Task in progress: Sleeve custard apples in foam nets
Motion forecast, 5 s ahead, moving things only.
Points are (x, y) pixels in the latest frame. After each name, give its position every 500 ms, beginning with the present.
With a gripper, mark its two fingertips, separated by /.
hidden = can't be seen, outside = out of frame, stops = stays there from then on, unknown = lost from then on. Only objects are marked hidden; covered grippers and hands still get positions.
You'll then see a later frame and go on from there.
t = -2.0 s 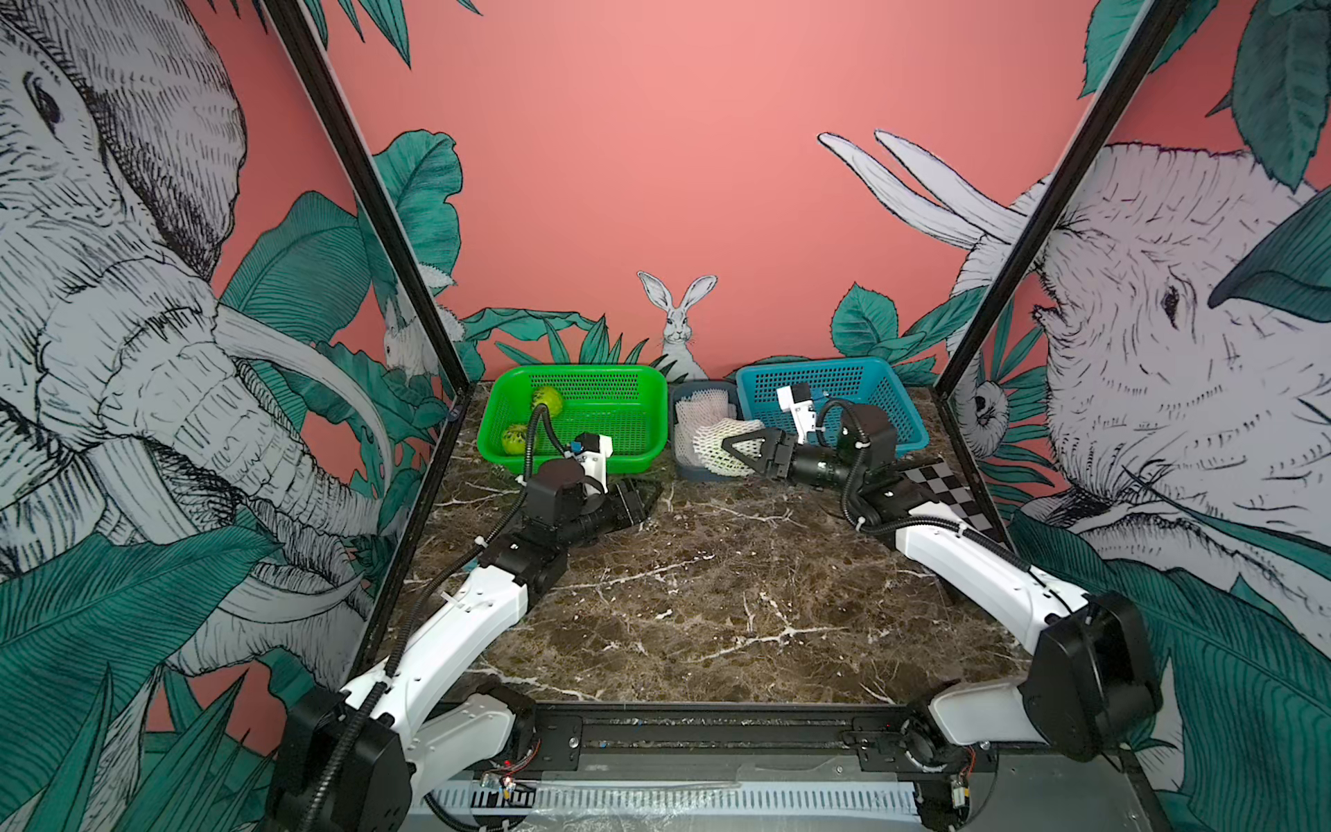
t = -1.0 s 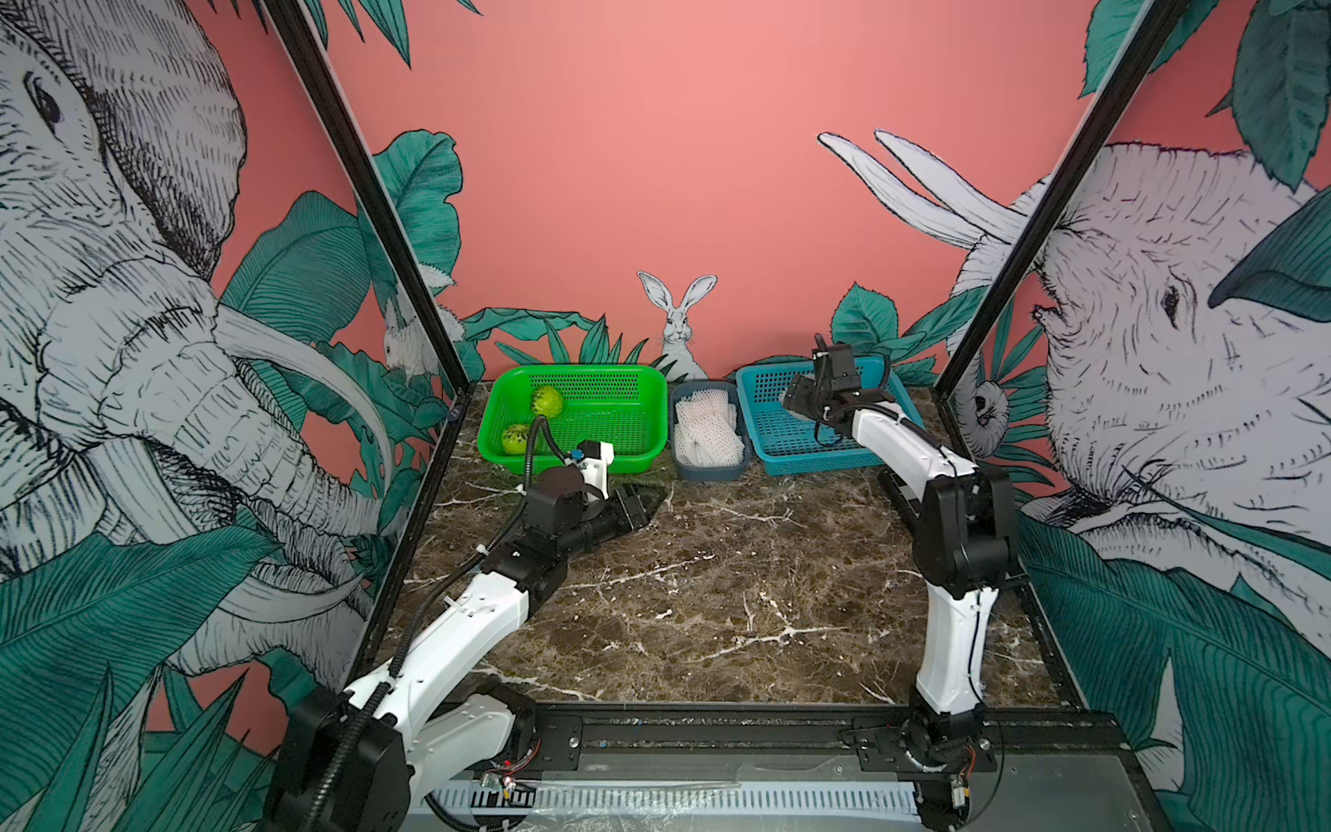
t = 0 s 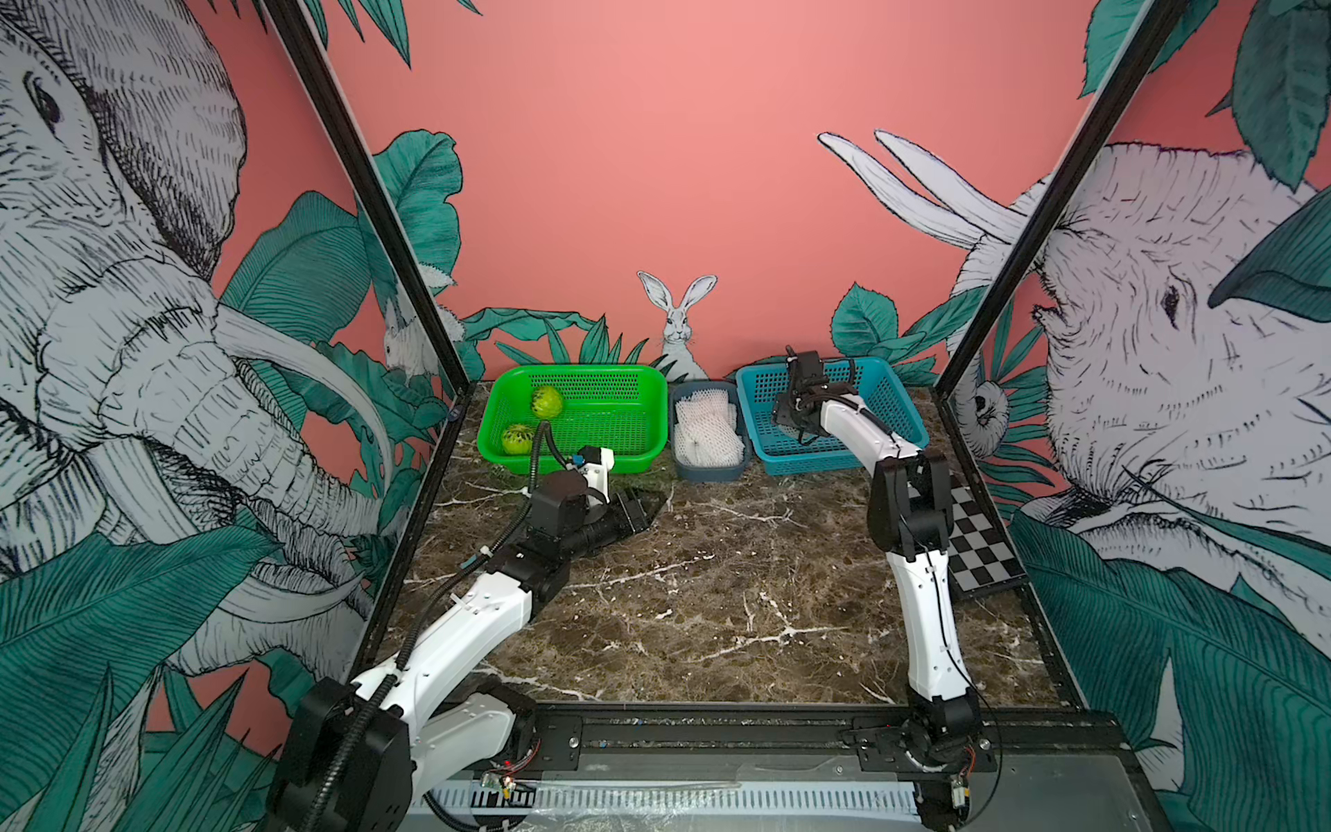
left gripper: (668, 495)/(653, 518) (663, 492)/(650, 516) (646, 446)/(638, 469) (596, 409)/(594, 430) (564, 409)/(563, 429) (561, 418)/(544, 438) (562, 425)/(534, 443) (562, 426)/(532, 443) (564, 418)/(535, 433) (560, 418)/(533, 433) (559, 398)/(545, 418)
right gripper: (778, 406)/(784, 424) (790, 401)/(796, 423) (780, 415)/(782, 441) (757, 477)/(761, 504) (750, 498)/(754, 528) stops

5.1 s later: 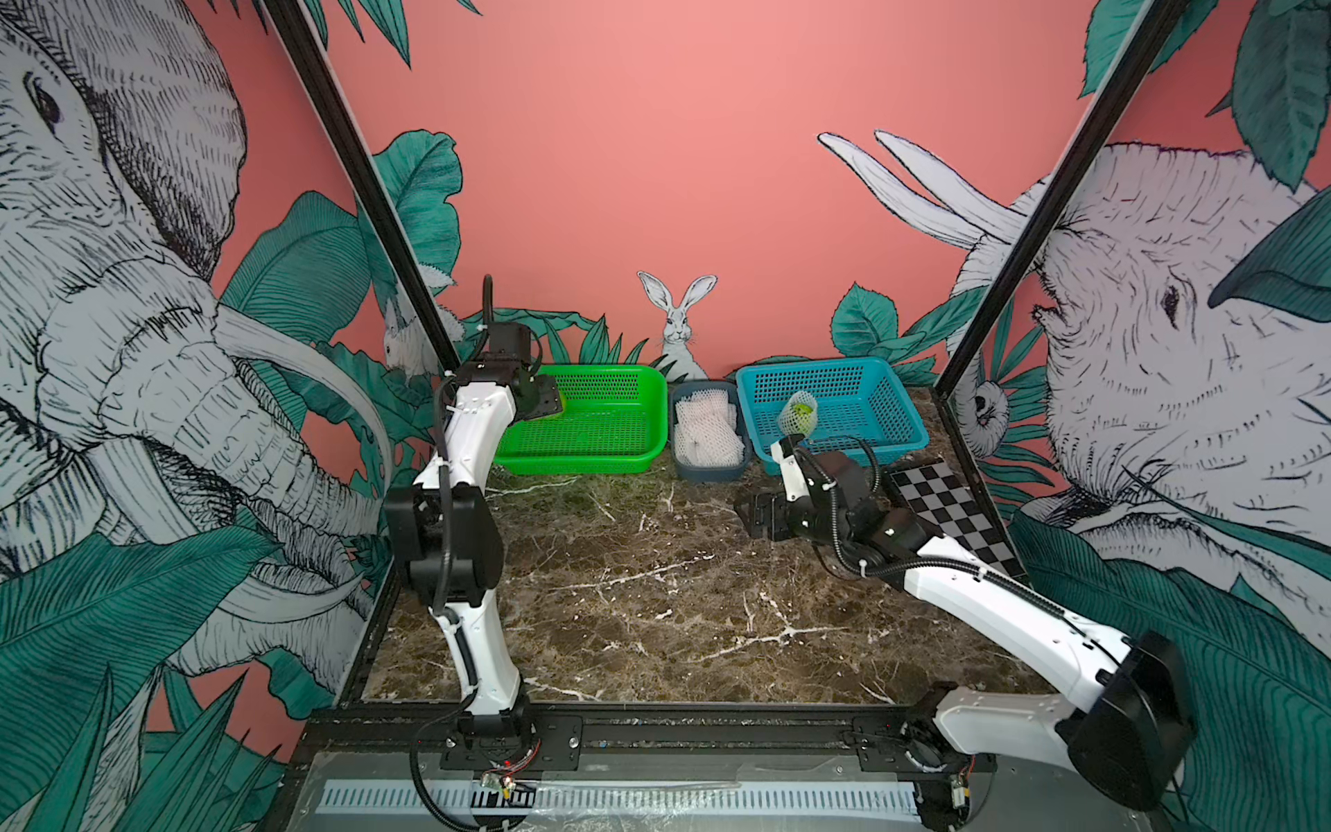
green custard apple: hidden hidden (679, 524) (672, 542) (655, 557) (670, 560) (674, 562) (683, 560) (686, 560) (684, 555) (663, 541)
left gripper: (559, 393)/(549, 414) (634, 457)/(631, 482) (686, 508)/(681, 542) (691, 532)/(675, 560) (684, 553)/(661, 574) (705, 560)/(680, 580) (711, 568)/(686, 587) (718, 563)/(691, 583) (728, 557)/(703, 578) (734, 545)/(711, 566) (697, 514)/(676, 532)
right gripper: (745, 503)/(751, 535) (755, 511)/(768, 544) (767, 524)/(781, 557) (772, 522)/(784, 555) stops

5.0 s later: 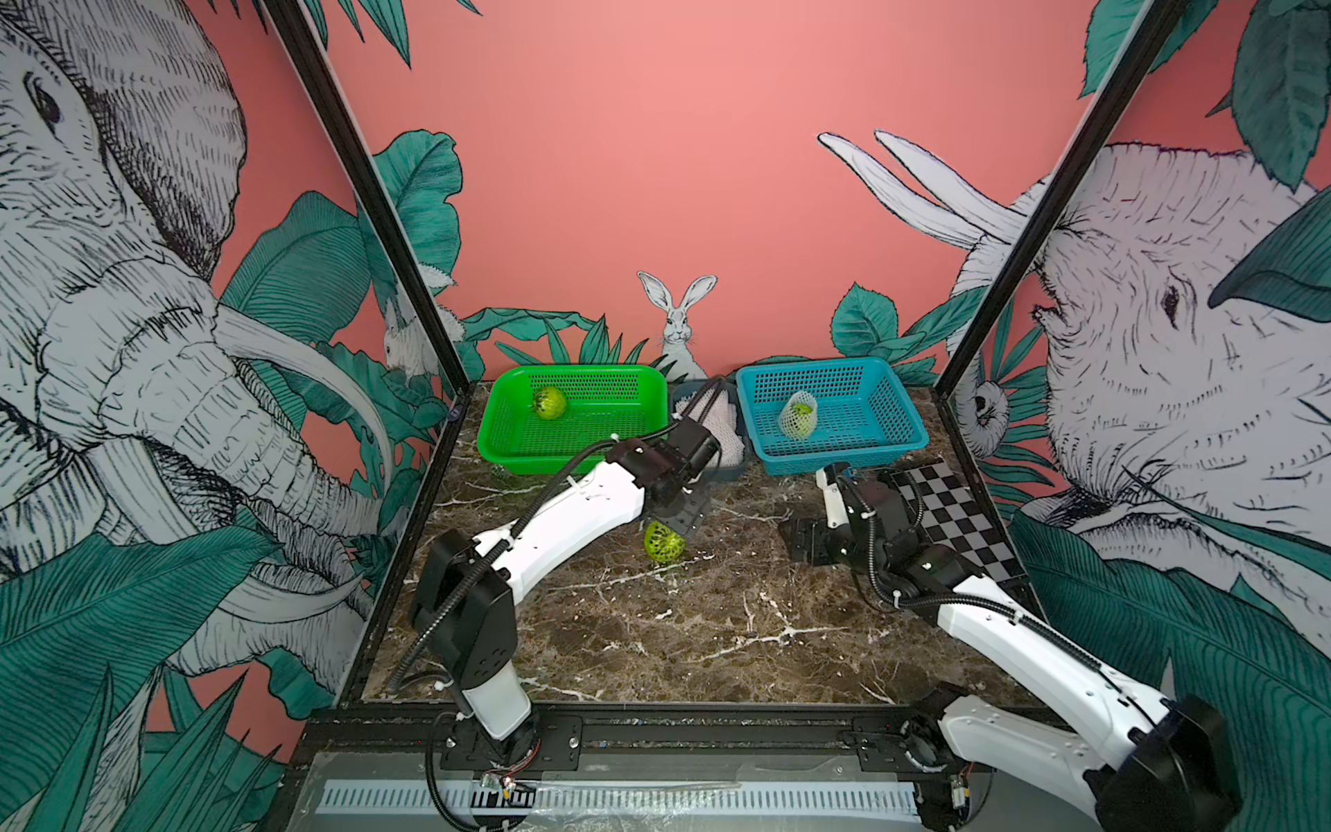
green custard apple: (663, 541) (660, 541) (663, 548) (656, 571) (647, 589) (649, 591) (649, 592) (648, 588) (647, 547) hidden (700, 533)
left gripper: (697, 514)/(676, 532) (675, 527)/(649, 535) (675, 527)/(658, 542) (674, 524)/(665, 545) (667, 532)/(654, 558) (651, 564)/(626, 597) (657, 567)/(626, 609) (661, 564)/(626, 607) (672, 532)/(642, 562) (701, 536)/(690, 565) (721, 537)/(702, 567)
right gripper: (780, 524)/(790, 557) (762, 531)/(778, 562) (754, 532)/(770, 563) (751, 533)/(766, 562) (744, 537)/(760, 565) (732, 543)/(751, 570) (738, 546)/(757, 574) (744, 547)/(762, 576) (753, 545)/(769, 575) (770, 536)/(784, 570) (774, 532)/(786, 567)

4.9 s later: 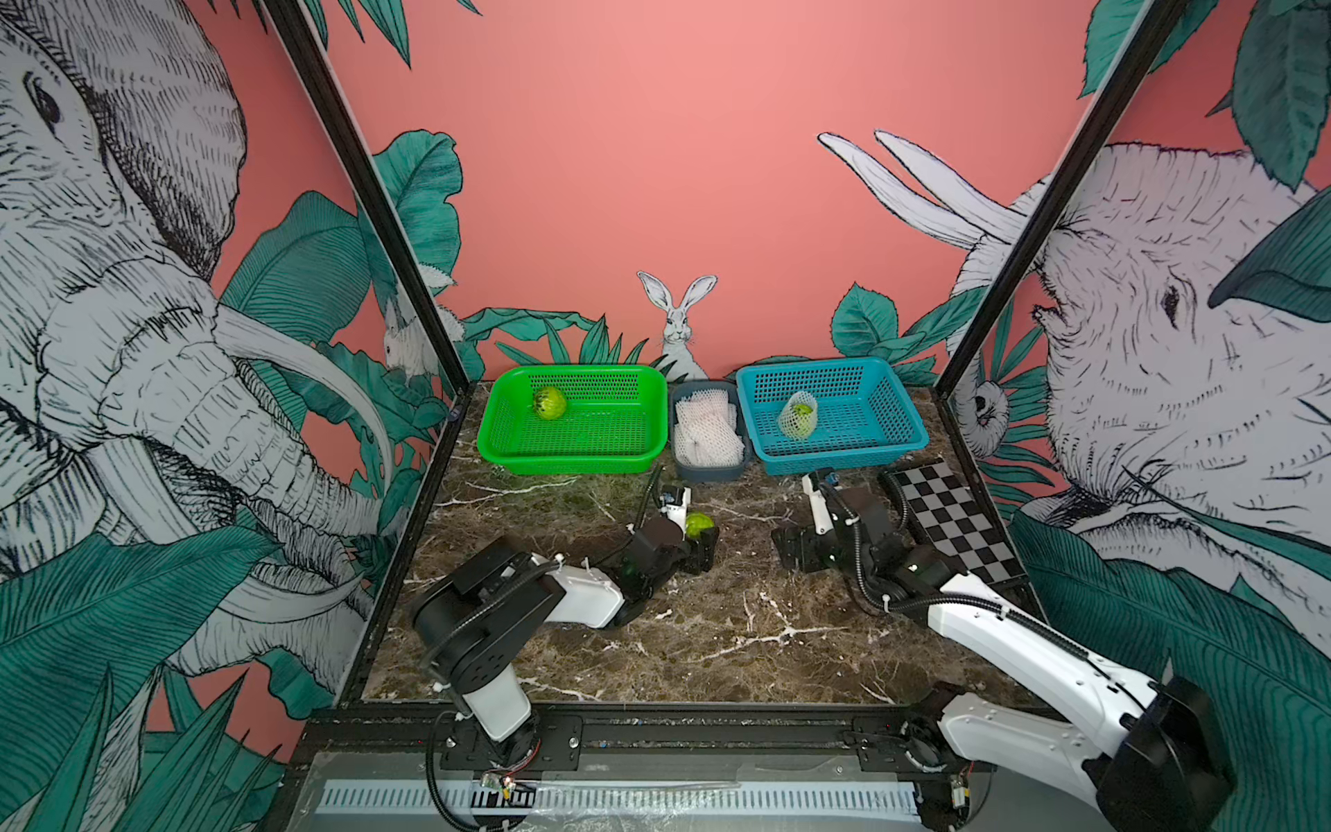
green custard apple: (697, 530) (713, 545) (710, 553) stops
white foam net: (711, 435) (711, 435) (711, 435) (711, 435) (711, 435) (711, 435) (709, 436) (708, 437) (715, 428) (729, 443) (734, 456)
left gripper: (718, 535)/(699, 564) (734, 549)/(715, 580) (726, 530)/(711, 567) (717, 511)/(706, 554) (674, 518)/(670, 557) (655, 527)/(653, 564) (653, 530)/(651, 568) (653, 525)/(651, 561) (649, 492)/(647, 523) (680, 447)/(671, 465) (718, 456)/(715, 465)
right gripper: (774, 532)/(786, 568) (774, 532)/(786, 566) (768, 515)/(778, 548) (762, 498)/(769, 530) (722, 454)/(729, 481) (701, 438)/(711, 462) (699, 442)/(707, 461) (702, 443)/(708, 458) (720, 437)/(726, 449) (742, 453)/(747, 462) (747, 476)/(751, 483)

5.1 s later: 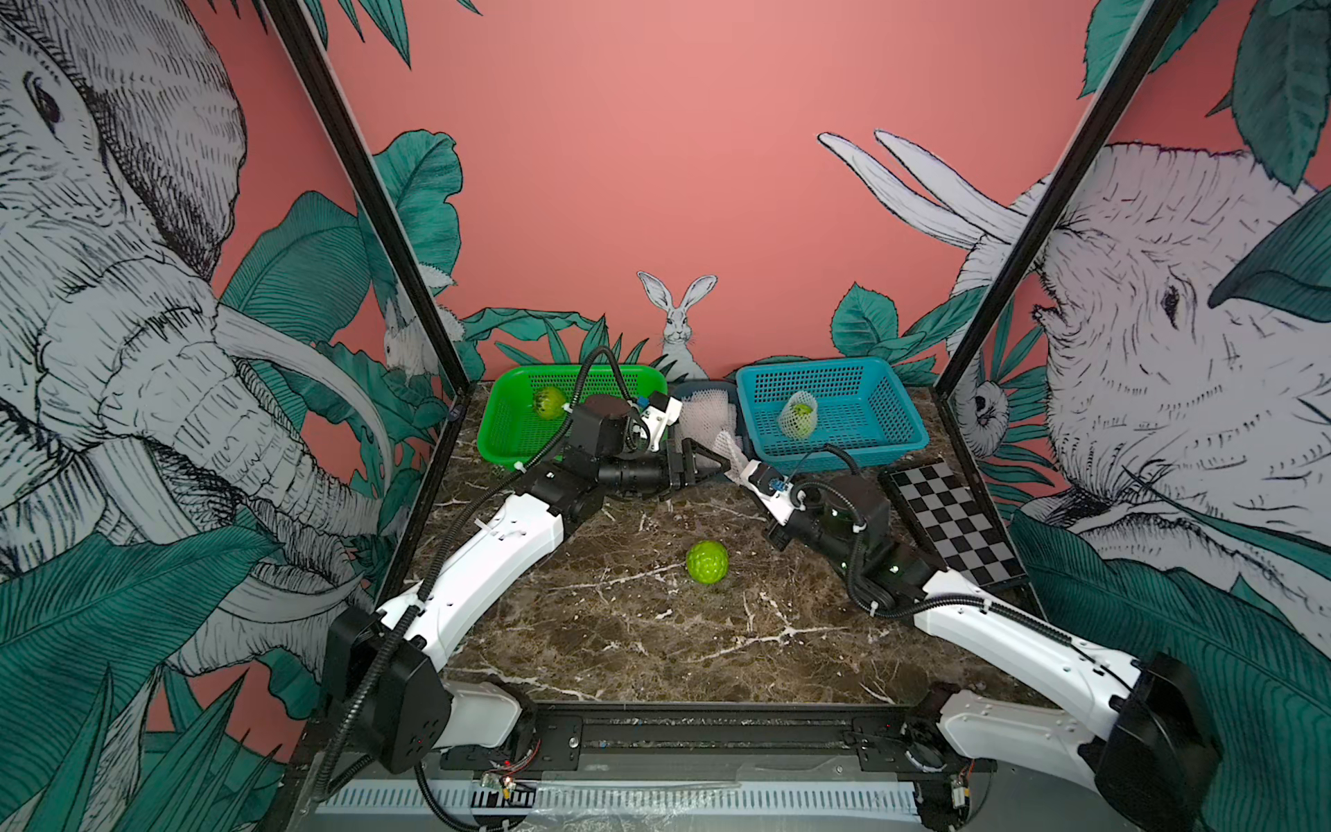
white foam net: (734, 458) (733, 466) (722, 480) (723, 468) (729, 431) (735, 423) (739, 427) (732, 438) (729, 432) (733, 407) (717, 398)
left gripper: (726, 460)/(724, 468) (722, 465)/(718, 471) (711, 473)/(709, 479) (711, 462)/(707, 468) (712, 427)/(707, 433) (713, 421)/(710, 429) (712, 428)/(710, 436) (705, 439)/(702, 445) (702, 428)/(700, 436) (679, 417)/(677, 425) (684, 393)/(687, 418)
right gripper: (747, 480)/(751, 487) (749, 494)/(756, 502) (771, 519)/(781, 538) (765, 472)/(782, 495) (758, 436)/(764, 446) (761, 430)/(765, 438) (760, 429)/(764, 437) (761, 430)/(766, 438) (752, 428)/(756, 436) (752, 407)/(756, 415) (739, 398)/(743, 406)

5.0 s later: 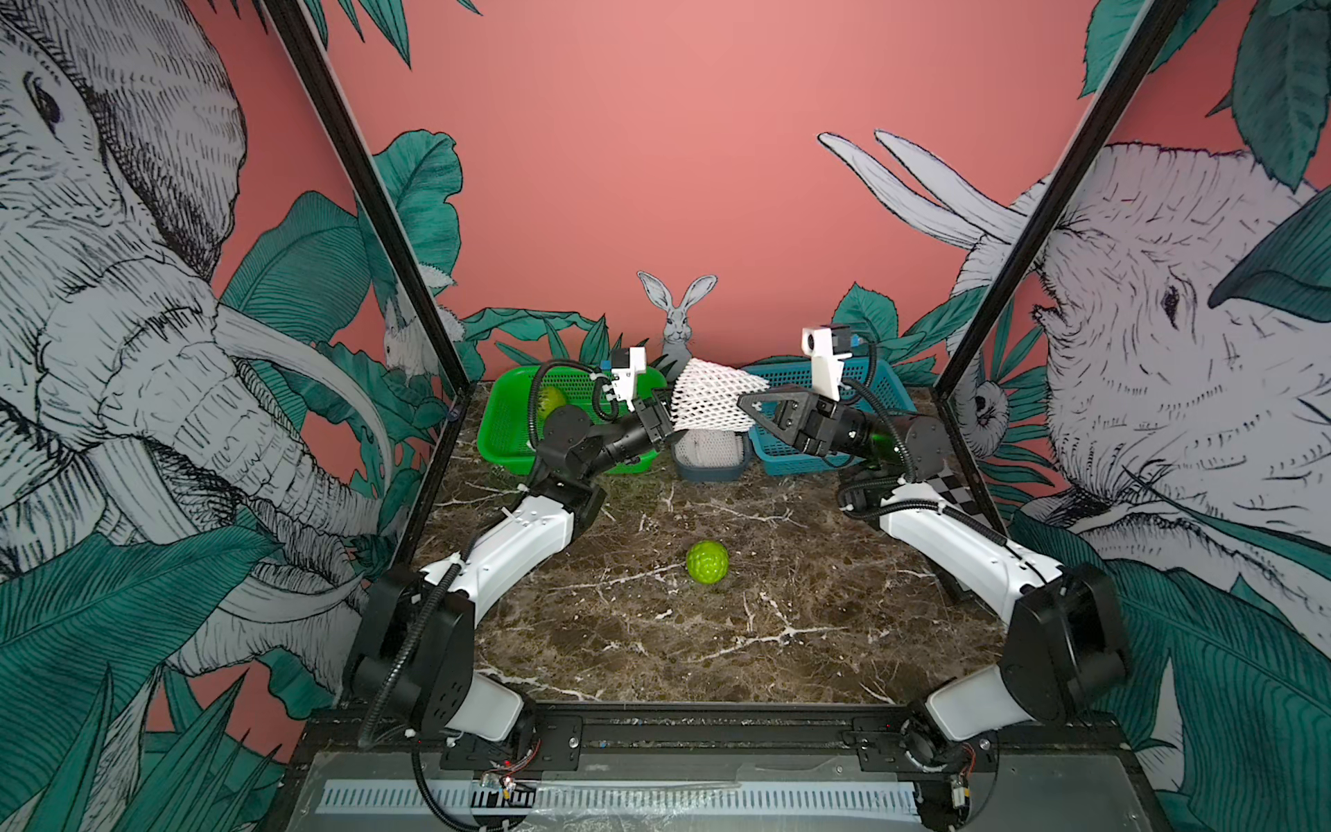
white foam net: (715, 397) (713, 397) (722, 394) (729, 389) (726, 388) (726, 394) (727, 400) (728, 406) (721, 434) (711, 472) (710, 500)
left gripper: (684, 391)/(688, 418) (684, 393)/(691, 420) (695, 389)/(700, 415) (707, 382)/(707, 406) (711, 376)/(710, 394) (718, 381)/(716, 391) (714, 394)/(712, 403) (710, 407)/(708, 416) (701, 437)/(699, 445) (690, 474)/(688, 482) (687, 502)/(685, 511)
right gripper: (738, 397)/(742, 406) (730, 395)/(734, 404) (736, 387)/(741, 396) (742, 381)/(746, 389) (738, 376)/(741, 387) (736, 381)/(737, 393) (736, 392)/(738, 402) (736, 402)/(740, 411) (730, 433)/(734, 441) (722, 474)/(726, 480) (723, 498)/(727, 507)

